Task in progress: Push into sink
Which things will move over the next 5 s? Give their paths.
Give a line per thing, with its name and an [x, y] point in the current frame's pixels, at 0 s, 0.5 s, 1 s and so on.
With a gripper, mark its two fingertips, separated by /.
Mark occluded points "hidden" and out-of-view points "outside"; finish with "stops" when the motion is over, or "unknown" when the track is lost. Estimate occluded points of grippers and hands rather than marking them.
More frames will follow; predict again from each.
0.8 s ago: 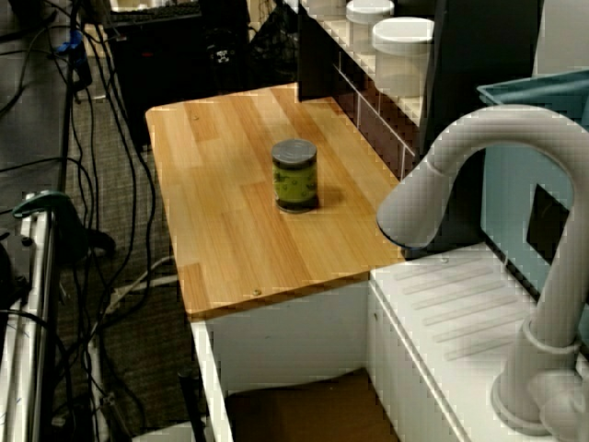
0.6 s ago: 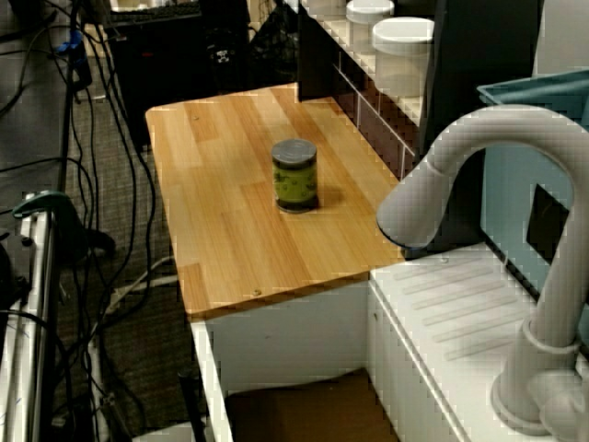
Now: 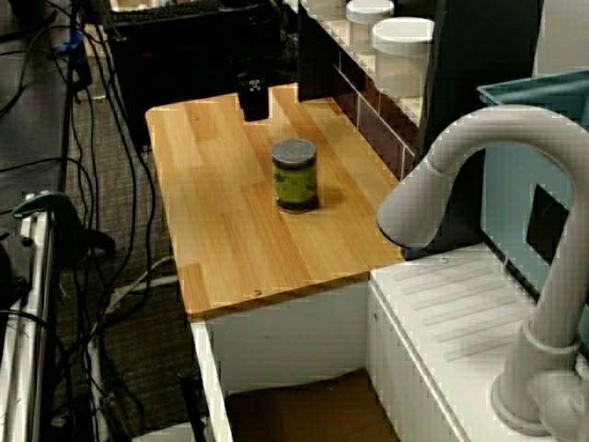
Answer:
green tin can: [295, 176] [298, 177] [308, 184] [318, 190] [329, 209] [335, 221] [338, 223] [338, 223] [337, 224] [337, 250] hidden
black robot gripper: [257, 119]/[252, 112] [268, 130]/[262, 122] [285, 152]/[278, 146] [302, 175]/[295, 169] [302, 200]/[297, 192] [296, 203]/[292, 195] [292, 175]/[288, 168] [315, 163]/[307, 155] [346, 202]/[335, 192] [330, 245]/[324, 235] [315, 294]/[313, 284]

